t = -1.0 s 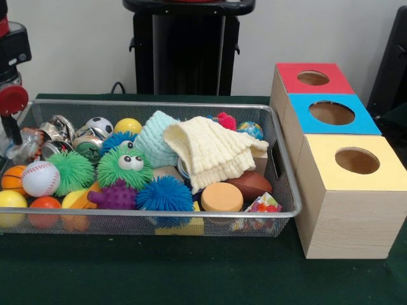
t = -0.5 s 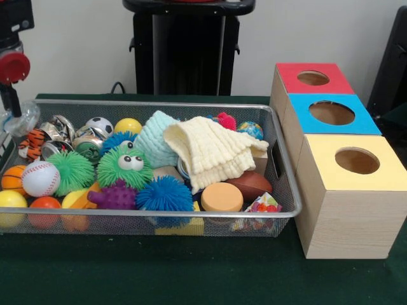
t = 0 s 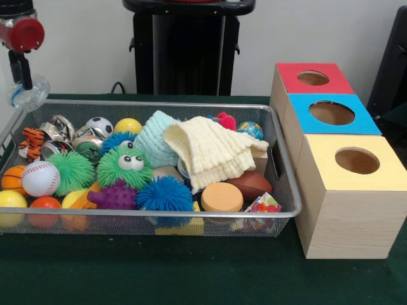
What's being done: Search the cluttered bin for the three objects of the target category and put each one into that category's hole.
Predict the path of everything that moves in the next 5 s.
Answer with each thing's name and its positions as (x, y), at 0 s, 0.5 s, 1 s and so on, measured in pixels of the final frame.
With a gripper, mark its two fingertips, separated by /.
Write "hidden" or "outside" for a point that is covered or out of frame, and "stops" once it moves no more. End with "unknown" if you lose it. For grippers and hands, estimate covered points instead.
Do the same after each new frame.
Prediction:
crushed clear plastic bottle: (30, 93) (50, 74) (59, 50) (83, 26) (135, 10) (142, 2) (171, 3) (191, 24) (232, 31) (237, 24) hidden
gripper: (21, 84)/(16, 81) (40, 66)/(35, 64) (50, 39)/(45, 37) (74, 13)/(69, 10) outside outside outside (186, 15)/(182, 13) (225, 22)/(222, 19) (230, 14)/(228, 11) outside

